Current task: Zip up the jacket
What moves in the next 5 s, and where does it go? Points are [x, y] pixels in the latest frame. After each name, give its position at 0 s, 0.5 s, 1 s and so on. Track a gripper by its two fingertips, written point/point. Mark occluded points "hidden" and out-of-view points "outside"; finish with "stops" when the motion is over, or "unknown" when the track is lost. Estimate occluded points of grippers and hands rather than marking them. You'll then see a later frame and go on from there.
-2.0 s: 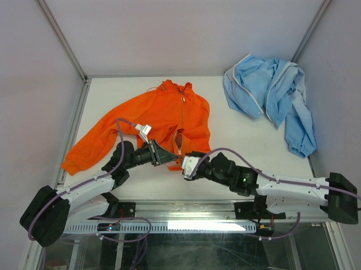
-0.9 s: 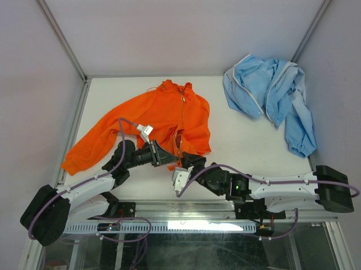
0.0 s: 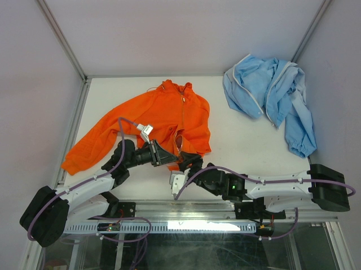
robot's right gripper: [179, 163]/[181, 153] [178, 162]/[180, 153] [178, 161]/[179, 152] [179, 159]/[181, 154] [178, 160]/[178, 158] [179, 167]/[179, 156] [179, 162]/[180, 156] [177, 162]/[178, 160] [176, 154]/[176, 154] [176, 154]/[177, 150] [172, 152]/[172, 144]

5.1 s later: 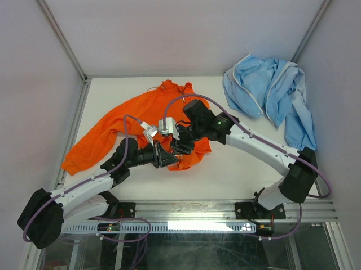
orange jacket: [150, 125] [150, 125] [150, 125] [150, 125] [150, 126] [150, 128] [152, 130] [153, 131] [162, 133] [181, 129] [175, 133]
robot's left gripper: [178, 159]/[178, 159] [180, 161]/[180, 161] [180, 162]/[180, 162] [179, 163]/[179, 163] [176, 172]/[176, 172] [171, 143]/[180, 143] [175, 142]/[177, 142] [172, 159]/[172, 159] [163, 156]/[163, 156] [142, 127]/[142, 127] [138, 140]/[147, 140]
robot's right gripper: [173, 153]/[172, 145] [175, 156]/[173, 149] [174, 156]/[174, 156] [178, 140]/[178, 140] [183, 113]/[183, 113] [174, 130]/[174, 130] [172, 129]/[172, 129] [187, 107]/[187, 107] [221, 91]/[221, 91] [269, 85]/[269, 85] [233, 123]/[237, 123]

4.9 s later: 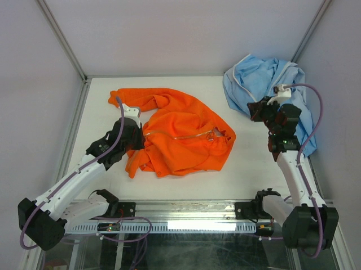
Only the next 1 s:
robot's left gripper: [143, 139]/[144, 139] [126, 132]/[145, 131] [90, 126]/[109, 124]
robot's right gripper: [247, 105]/[247, 105] [235, 122]/[253, 122] [261, 121]/[283, 124]

